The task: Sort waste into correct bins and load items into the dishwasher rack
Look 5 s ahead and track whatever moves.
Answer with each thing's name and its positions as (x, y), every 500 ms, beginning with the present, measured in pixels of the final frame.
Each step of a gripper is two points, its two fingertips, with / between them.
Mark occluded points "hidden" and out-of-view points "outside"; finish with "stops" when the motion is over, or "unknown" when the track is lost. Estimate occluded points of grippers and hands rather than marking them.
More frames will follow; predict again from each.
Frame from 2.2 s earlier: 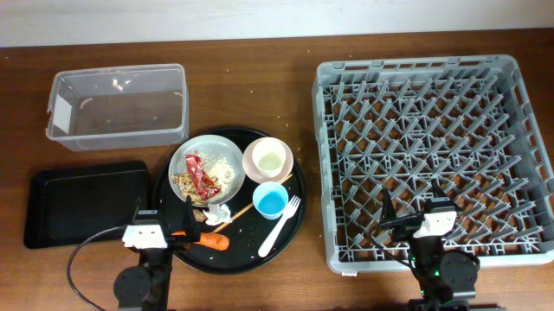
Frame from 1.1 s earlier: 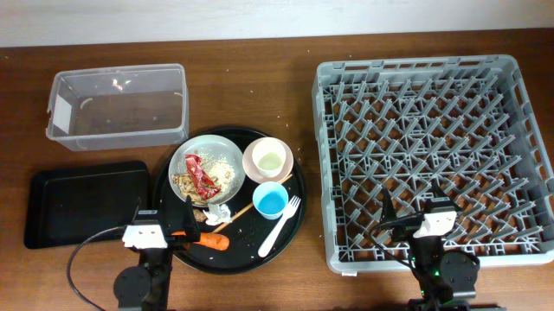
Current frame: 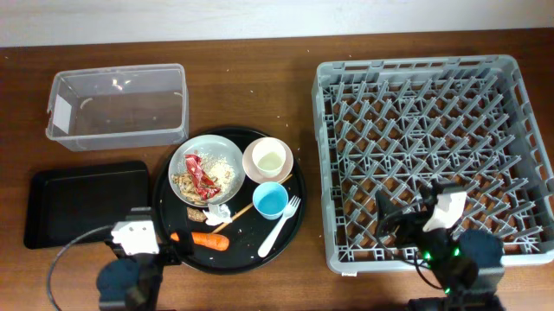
red wrapper: (201, 177) (201, 177) (197, 155) (175, 125) (161, 114) (161, 113) (161, 113) (161, 113) (161, 113) hidden hidden
crumpled white napkin: (217, 214) (217, 214) (217, 214) (217, 214) (217, 215) (218, 215) (219, 214) hidden (173, 121) hidden hidden
blue cup: (270, 200) (270, 200) (270, 200) (270, 200) (270, 200) (270, 200) (270, 200) (270, 200) (270, 200) (278, 192) (292, 179)
robot's left gripper: (136, 211)/(185, 208) (156, 179)/(201, 175) (198, 178)/(198, 178) (142, 86)/(149, 85) (196, 189)/(221, 184) (213, 219)/(227, 215) (219, 223)/(219, 223) (150, 93)/(161, 90) (163, 160)/(194, 150) (245, 198)/(273, 198) (255, 206)/(255, 206)
robot's right gripper: (378, 193)/(420, 187) (375, 198)/(417, 200) (374, 200)/(415, 203) (375, 201)/(416, 203) (375, 202)/(416, 205) (375, 203)/(416, 205) (375, 203)/(416, 205) (375, 203)/(416, 205) (373, 204)/(415, 208) (372, 209)/(412, 214) (372, 210)/(413, 215)

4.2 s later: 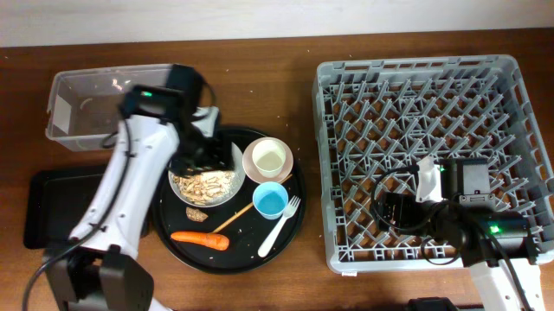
blue cup: (270, 200) (284, 187) (298, 174) (309, 168) (316, 173) (320, 178) (322, 175) (319, 174) (317, 171) (365, 169) (483, 195)
robot's left gripper: (204, 173)/(235, 169) (247, 207)/(268, 207) (259, 201)/(259, 201) (302, 167)/(302, 167) (300, 169)/(300, 169) (308, 176)/(308, 176) (309, 172)/(309, 172) (308, 171)/(308, 171) (301, 167)/(309, 172) (216, 169)/(234, 169) (204, 173)/(224, 173)
robot's right gripper: (372, 209)/(412, 214) (372, 210)/(413, 215) (371, 208)/(412, 212) (335, 204)/(350, 174) (329, 207)/(335, 173) (324, 199)/(329, 164) (324, 196)/(329, 169) (329, 191)/(333, 165) (331, 189)/(333, 169) (361, 181)/(379, 176) (501, 193)/(523, 209)

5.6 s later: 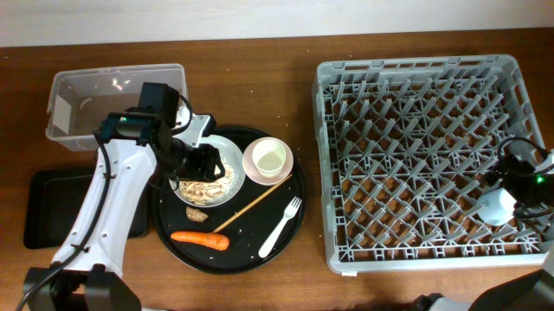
white cup: (269, 158) (269, 158) (269, 165) (304, 144) (316, 155) (314, 155) (325, 162) (408, 175) (473, 185) stops
robot's left gripper: (204, 173)/(224, 174) (245, 158)/(266, 161) (254, 163)/(254, 163) (286, 141)/(286, 141) (299, 150)/(299, 150) (299, 151)/(299, 151) (274, 154)/(284, 153) (215, 163)/(230, 161) (214, 164)/(230, 161) (242, 175)/(262, 177) (252, 187)/(270, 185)
robot's right gripper: (479, 179)/(512, 211) (381, 177)/(410, 185) (384, 180)/(415, 187) (361, 175)/(376, 166) (333, 179)/(333, 159) (332, 175)/(331, 158) (337, 175)/(343, 165) (467, 176)/(489, 187) (457, 174)/(500, 196) (369, 179)/(404, 183) (366, 181)/(401, 183)

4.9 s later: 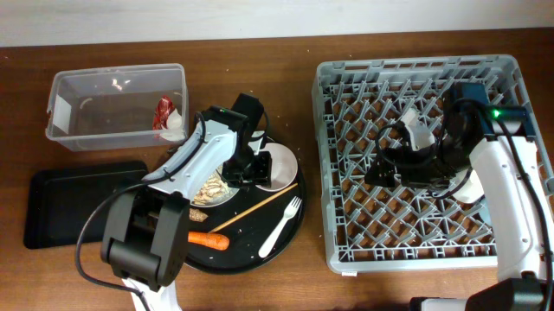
pink bowl: (272, 167) (277, 175) (289, 163) (333, 173) (355, 166) (419, 127) (457, 104) hidden (399, 130) stops
robot's left gripper: (251, 187)/(271, 186) (254, 187)/(262, 186) (260, 169)/(260, 169) (312, 172)/(312, 172) (310, 173)/(319, 174) (239, 162)/(248, 161) (239, 160)/(248, 159) (239, 159)/(248, 158) (226, 163)/(244, 161) (238, 172)/(254, 171) (247, 170)/(247, 170)
robot's right gripper: (366, 181)/(401, 183) (367, 181)/(401, 183) (371, 182)/(401, 184) (354, 181)/(371, 182) (375, 180)/(375, 180) (497, 103)/(497, 103) (446, 117)/(447, 117) (392, 163)/(437, 163) (367, 177)/(412, 173) (411, 166)/(456, 178) (410, 167)/(454, 179)

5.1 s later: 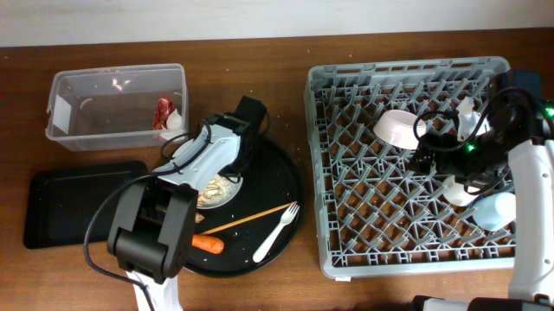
grey plate: (204, 173) (195, 176) (188, 179) (135, 182) (120, 183) (138, 182) (138, 170) (113, 179) (106, 171) (106, 174) (129, 161)
rice and peanut shell scraps: (202, 181) (193, 185) (186, 188) (135, 191) (117, 194) (119, 203) stops
robot's left gripper: (244, 172)/(244, 172) (233, 172)/(233, 172) (227, 179)/(227, 179) (172, 168)/(172, 168) (156, 164)/(156, 164) (158, 161)/(158, 161) (147, 152)/(147, 152) (107, 161)/(107, 161) (97, 155)/(97, 155) (92, 154)/(92, 154) (90, 154)/(90, 154)

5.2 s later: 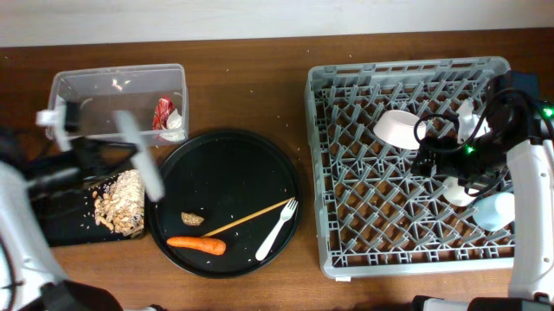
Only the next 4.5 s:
grey plate: (138, 155) (240, 180) (248, 194) (248, 194) (248, 194) (248, 194) (256, 182) (286, 161) (326, 139) (366, 117)
robot's left gripper: (139, 146)/(139, 146) (272, 178)/(272, 178) (272, 203)/(277, 205) (133, 193)/(159, 182) (119, 197)/(147, 182) stops
robot's right gripper: (412, 171)/(457, 182) (412, 173)/(457, 184) (412, 173)/(457, 185) (329, 185)/(372, 175) (260, 206)/(288, 196) (264, 201)/(291, 195) (279, 196)/(279, 196) (411, 96)/(411, 96) (416, 104)/(416, 104) (341, 135)/(369, 128)

